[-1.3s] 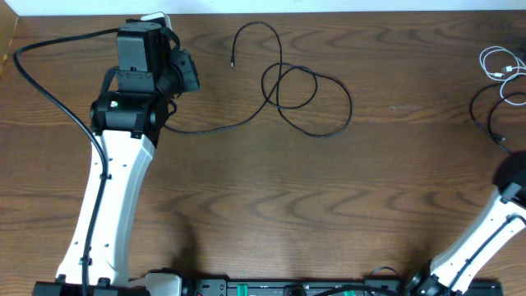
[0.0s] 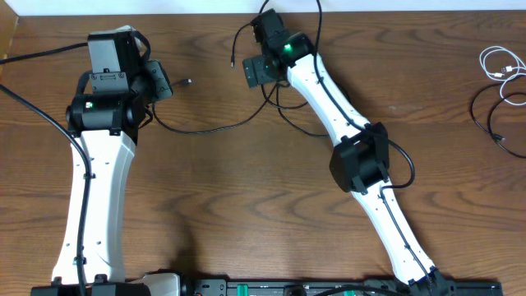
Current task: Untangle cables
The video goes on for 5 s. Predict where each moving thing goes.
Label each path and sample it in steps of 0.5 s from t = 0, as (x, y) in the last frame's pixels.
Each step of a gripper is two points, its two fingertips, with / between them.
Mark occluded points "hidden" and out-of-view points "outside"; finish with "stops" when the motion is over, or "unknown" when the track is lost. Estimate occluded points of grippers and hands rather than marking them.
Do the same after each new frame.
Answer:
long black cable: (273, 94) (273, 94) (274, 95) (281, 100) (355, 73) (450, 76) (484, 94) stops
robot's left gripper: (149, 78)/(153, 76) (149, 79)/(153, 78) (149, 80)/(153, 79) (148, 80)/(154, 79) (146, 81)/(156, 78) (146, 79)/(156, 76) (146, 79)/(156, 75) (145, 79)/(157, 75) (130, 87)/(172, 70) stops
robot's right gripper: (255, 75)/(287, 69) (263, 76)/(289, 76) (266, 85)/(280, 85) (283, 101)/(283, 101) (454, 12)/(454, 12) outside outside (490, 38)/outside (423, 50)/(467, 55) (407, 42)/(460, 37) (411, 52)/(467, 46)

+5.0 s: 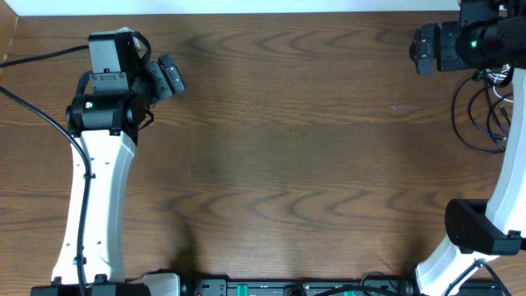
robot's left gripper: (130, 87)/(172, 70) (130, 87)/(172, 70) (130, 87)/(172, 71) (130, 87)/(172, 71) (130, 87)/(172, 71) (130, 87)/(172, 71) (130, 89)/(173, 73) (114, 94)/(161, 79) (134, 157)/(179, 150) (143, 172)/(187, 168) (141, 170)/(186, 167)
robot's right gripper: (411, 52)/(467, 46) (451, 36)/(517, 32) (453, 107)/(516, 112) (419, 149)/(472, 152) (402, 163)/(450, 164) (397, 165)/(444, 164) stops

